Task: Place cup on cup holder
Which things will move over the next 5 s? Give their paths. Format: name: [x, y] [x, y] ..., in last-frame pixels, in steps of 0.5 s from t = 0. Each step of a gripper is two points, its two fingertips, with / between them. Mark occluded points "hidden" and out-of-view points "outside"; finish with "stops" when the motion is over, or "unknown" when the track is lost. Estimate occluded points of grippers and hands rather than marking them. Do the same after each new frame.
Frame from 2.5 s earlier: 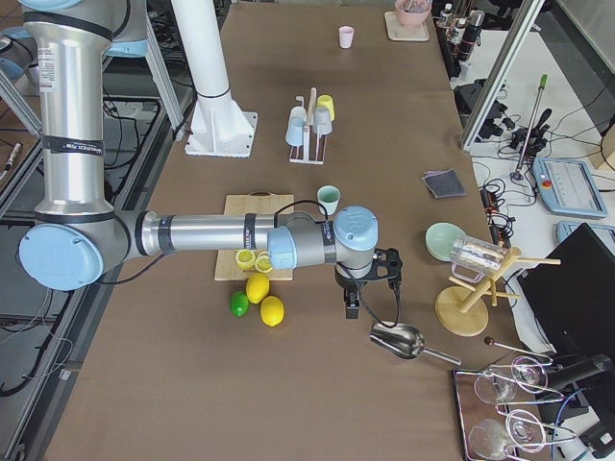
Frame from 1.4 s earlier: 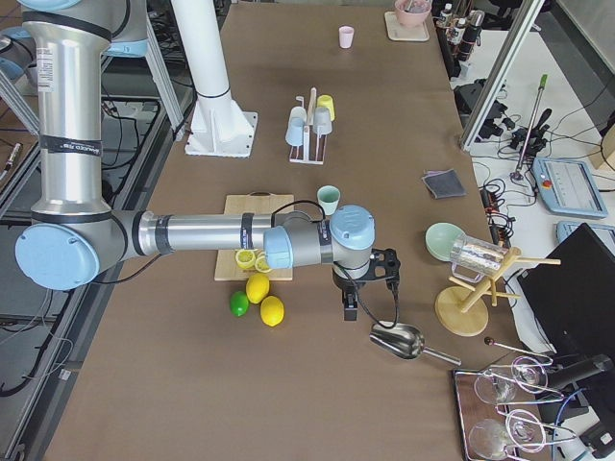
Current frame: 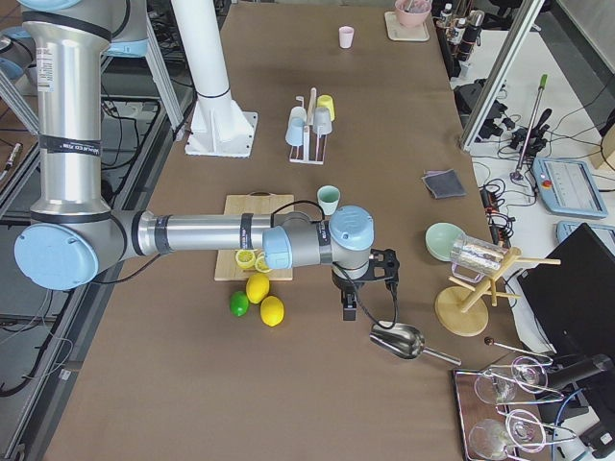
robot's left gripper: outside outside outside [351, 1]/[343, 8] [355, 10]/[344, 19] [355, 14]/[341, 21] [359, 21]/[342, 25] [356, 30]/[340, 32] [354, 35]/[338, 36] [353, 39]/[337, 39] [351, 39]/[335, 39]
robot's right gripper: [348, 281]/[349, 314] [346, 282]/[347, 315] [347, 280]/[348, 313] [352, 257]/[355, 287] [356, 233]/[364, 260] [356, 214]/[367, 236] [353, 205]/[367, 224] [355, 193]/[371, 211] [353, 179]/[367, 196] stops

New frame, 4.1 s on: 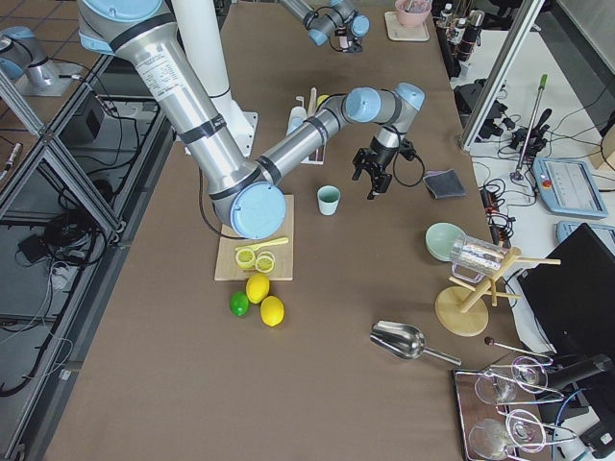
robot's left gripper: [354, 36]/[338, 37] [352, 39]/[336, 39] [351, 39]/[335, 39] [353, 38]/[337, 38] [352, 38]/[336, 38] [351, 37]/[336, 37] [351, 36]/[336, 36] [353, 35]/[338, 35] [355, 35]/[342, 36] [361, 28]/[349, 30] [371, 21]/[358, 25]
robot's right gripper: [352, 178]/[365, 196] [351, 180]/[364, 197] [350, 183]/[362, 200] [342, 184]/[355, 200] [338, 186]/[353, 203] [333, 189]/[348, 206] [331, 188]/[344, 206] [329, 192]/[341, 209] [326, 192]/[336, 211] stops

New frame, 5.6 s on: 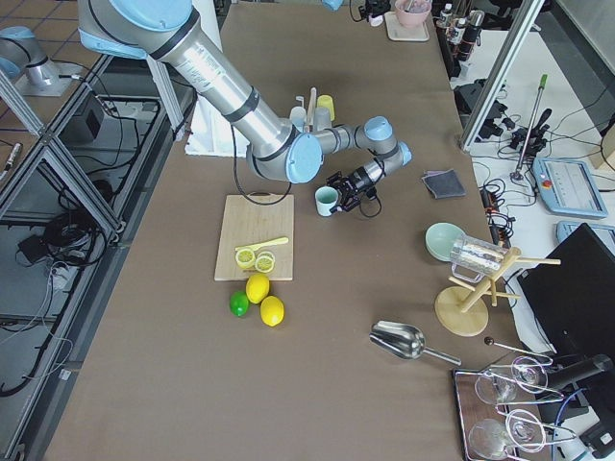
mint green cup: [327, 201] [327, 200] [334, 188] [341, 176] [346, 158] [357, 144] [367, 130] hidden hidden hidden hidden
pink cup: [376, 17] [375, 9] [377, 12] [380, 17] [378, 23] [355, 30] [330, 36] [310, 41] [301, 52] [299, 66] [296, 78]
robot's left gripper: [379, 16]/[366, 22] [381, 8]/[368, 16] [381, 9]/[368, 17] [386, 20]/[372, 28] [385, 31]/[371, 38] [371, 35]/[356, 43] [341, 39]/[326, 45] [316, 45]/[299, 48] [311, 62]/[293, 64] [308, 76]/[291, 79] [304, 83]/[288, 88]
robot's right gripper: [319, 194]/[329, 211] [319, 196]/[327, 209] [323, 187]/[333, 200] [331, 176]/[342, 187] [340, 154]/[353, 165] [353, 145]/[366, 157] [365, 123]/[378, 134] [364, 125]/[380, 135] [367, 118]/[383, 126] [350, 106]/[367, 113] [329, 105]/[347, 110]

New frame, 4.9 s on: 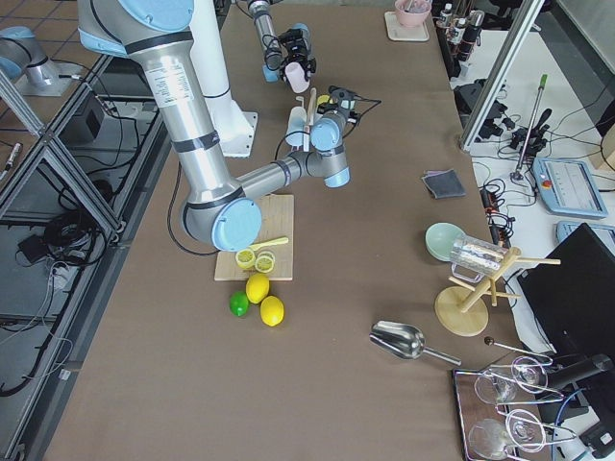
pink cup: [297, 77] [293, 82] [290, 88] [291, 89] [292, 91] [294, 92] [295, 93] [296, 94] [298, 100] [299, 106] [300, 108]
robot's left gripper: [304, 82]/[288, 87] [302, 88]/[286, 93] [298, 92]/[281, 95] [299, 95]/[282, 97] [299, 97]/[282, 99] [301, 97]/[284, 99] [303, 98]/[286, 101] stops
robot's right gripper: [332, 105]/[349, 110] [325, 104]/[341, 109] [323, 107]/[340, 112] [323, 103]/[339, 108] [320, 106]/[336, 111] [317, 109]/[334, 113] [316, 111]/[332, 116] [316, 113]/[332, 118] [313, 114]/[335, 120] [315, 116]/[338, 122] [328, 137]/[352, 146]

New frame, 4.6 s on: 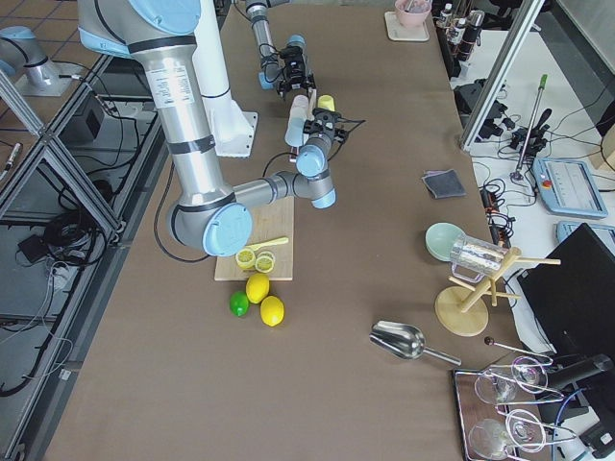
robot's left gripper: [306, 97]/[284, 101] [306, 97]/[284, 101] [313, 92]/[291, 96] [338, 87]/[316, 93] [360, 81]/[340, 89] [368, 69]/[351, 80] [369, 61]/[356, 75] [373, 32]/[364, 44] [361, 0]/[359, 10] outside/[341, 2] outside
robot's right gripper: [318, 119]/[341, 126] [334, 145]/[357, 156] [359, 179]/[378, 202] [375, 224]/[381, 255] [379, 271]/[377, 303] [366, 298]/[358, 330] [362, 302]/[352, 333] [361, 301]/[351, 332] [363, 305]/[354, 336] stops

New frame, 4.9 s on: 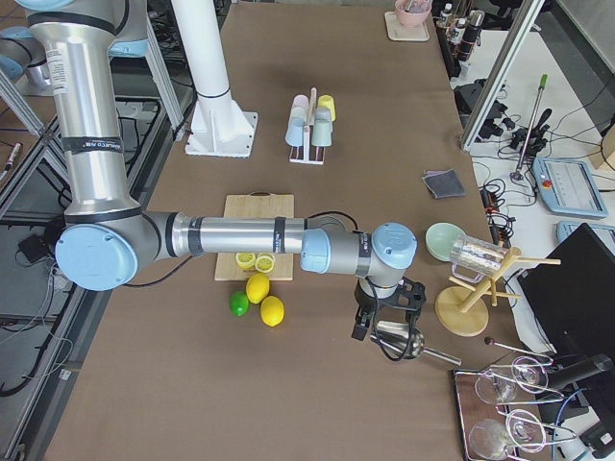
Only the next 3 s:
robot's right gripper: [365, 303]/[357, 334] [367, 301]/[358, 332] [367, 299]/[359, 330] [368, 297]/[359, 328] [367, 293]/[359, 324] [367, 292]/[359, 323] [367, 288]/[359, 319]

